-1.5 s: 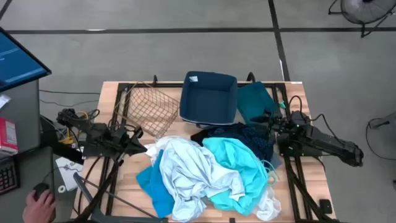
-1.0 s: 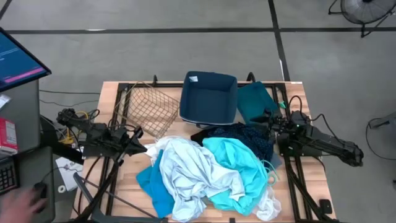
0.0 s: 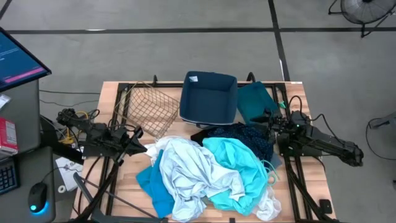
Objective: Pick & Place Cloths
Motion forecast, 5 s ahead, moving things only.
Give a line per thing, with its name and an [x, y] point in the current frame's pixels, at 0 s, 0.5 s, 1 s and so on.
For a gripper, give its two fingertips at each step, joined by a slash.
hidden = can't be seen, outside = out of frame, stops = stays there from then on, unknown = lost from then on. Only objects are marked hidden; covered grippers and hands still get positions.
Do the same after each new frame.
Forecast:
light blue shirt: [194, 177] [194, 177] [194, 177] [194, 177] [194, 177] [194, 177] [194, 177] [194, 177] [194, 174] [193, 165] [185, 151]
robot's left gripper: [147, 151]/[147, 151] [143, 143]/[143, 143] [131, 123]/[131, 123] [139, 113]/[139, 113] [184, 130]/[184, 140] [186, 142]/[187, 152] [195, 158]/[193, 169] [193, 165]/[190, 176] [192, 159]/[192, 160] [183, 117]/[183, 117] [180, 107]/[180, 107]
robot's right gripper: [249, 124]/[249, 119] [249, 124]/[249, 119] [249, 124]/[249, 119] [250, 123]/[249, 119] [251, 120]/[250, 119] [251, 120]/[249, 119] [250, 122]/[249, 120] [250, 122]/[249, 120] [253, 120]/[252, 117] [248, 110]/[247, 106] [214, 123]/[213, 106]

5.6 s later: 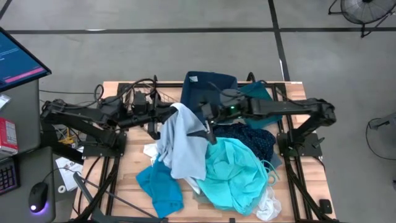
light blue shirt: [183, 144] [183, 147] [206, 104] [229, 62] [212, 80] [208, 101] [210, 101] stops
robot's left gripper: [180, 107]/[180, 107] [179, 110]/[179, 110] [181, 114]/[180, 117] [183, 119]/[183, 124] [172, 121]/[172, 123] [161, 131]/[161, 131] [162, 130]/[162, 130] [162, 130]/[162, 130] [171, 135]/[170, 139] [176, 162]/[175, 172] [164, 170]/[166, 178]
robot's right gripper: [185, 135]/[182, 116] [177, 132]/[177, 131] [212, 53]/[212, 53] [230, 17]/[230, 17] [195, 54]/[195, 54] [209, 77]/[209, 77] [205, 78]/[205, 78] [207, 98]/[208, 97] [206, 97]/[211, 86] [229, 97]/[235, 85] [245, 120]/[248, 106]

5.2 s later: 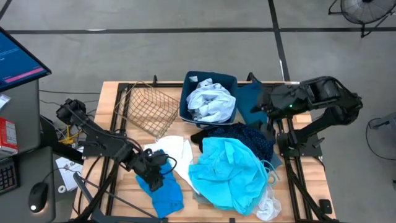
bright blue cloth: [161, 185] [161, 185] [161, 185] [160, 174] [159, 147] [157, 120] [145, 104] [135, 96] [145, 106] [154, 113] [158, 116]
robot's left gripper: [160, 170]/[163, 178] [150, 160]/[155, 167] [152, 159]/[157, 165] [149, 168]/[149, 168] [170, 157]/[170, 157] [150, 102]/[150, 102] [127, 75]/[127, 75] [130, 77]/[130, 77] [140, 90]/[140, 90] [158, 103]/[158, 103] [153, 100]/[153, 100]
robot's right gripper: [246, 128]/[249, 113] [247, 142]/[248, 126] [248, 144]/[249, 127] [245, 138]/[249, 122] [247, 143]/[250, 127] [245, 139]/[250, 123] [242, 137]/[247, 122] [242, 138]/[247, 122] [242, 138]/[246, 122] stops

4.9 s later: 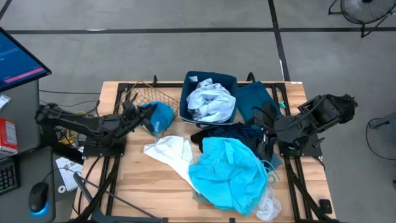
robot's left gripper: [156, 103]/[156, 103] [153, 113]/[153, 113] [152, 114]/[152, 114] [153, 117]/[155, 119] [148, 111]/[155, 116] [154, 104]/[157, 110] [168, 125]/[168, 132] [179, 154]/[177, 165] [182, 158]/[181, 169] [183, 162]/[181, 173] [181, 167]/[181, 167]
robot's right gripper: [241, 141]/[245, 124] [241, 140]/[244, 123] [241, 140]/[245, 123] [241, 140]/[245, 123] [242, 141]/[245, 124] [245, 138]/[251, 123] [241, 155]/[250, 142] [237, 161]/[245, 148] [237, 161]/[245, 148] [237, 161]/[244, 148] [234, 161]/[241, 149]

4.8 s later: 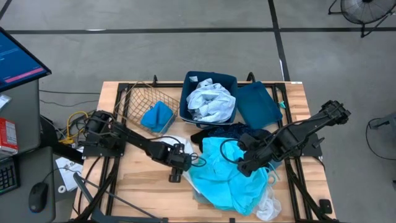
white cloth: [173, 157] [174, 159] [175, 129] [146, 99] [145, 106] [151, 112] stops
robot's left gripper: [182, 165]/[181, 171] [183, 165]/[183, 165] [170, 119]/[170, 119] [139, 85]/[139, 85] [141, 100]/[141, 100] [143, 116]/[143, 116] [149, 113]/[154, 116] [153, 100]/[158, 105] [169, 107]/[168, 116] [168, 118]/[164, 128] [173, 125]/[169, 135]
robot's right gripper: [235, 161]/[242, 148] [233, 162]/[239, 149] [231, 162]/[238, 149] [229, 163]/[235, 150] [229, 163]/[235, 150] [229, 162]/[235, 149] [229, 162]/[235, 149] [229, 160]/[234, 147] [226, 156]/[233, 144] [230, 167]/[237, 155] [240, 168]/[247, 161]

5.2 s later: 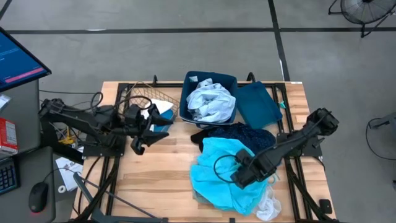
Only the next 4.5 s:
turquoise shorts with white lining: [235, 178] [233, 179] [220, 171] [208, 158] [202, 147] [197, 135] [198, 133] [200, 130] [197, 108] [158, 93]
robot's left gripper: [172, 123]/[169, 134] [173, 116]/[171, 127] [172, 130]/[166, 140] [173, 140]/[168, 152] [169, 116]/[174, 125] [186, 118]/[191, 127] [201, 108]/[206, 119] [212, 100]/[217, 105] [191, 74]/[191, 74] [128, 50]/[128, 50]
robot's right gripper: [242, 170]/[244, 168] [219, 166]/[219, 166] [188, 135]/[188, 135] [182, 91]/[182, 91] [190, 85]/[190, 85] [196, 84]/[196, 84] [194, 90]/[194, 90] [188, 109]/[188, 109] [208, 106]/[208, 106] [188, 108]/[188, 108]

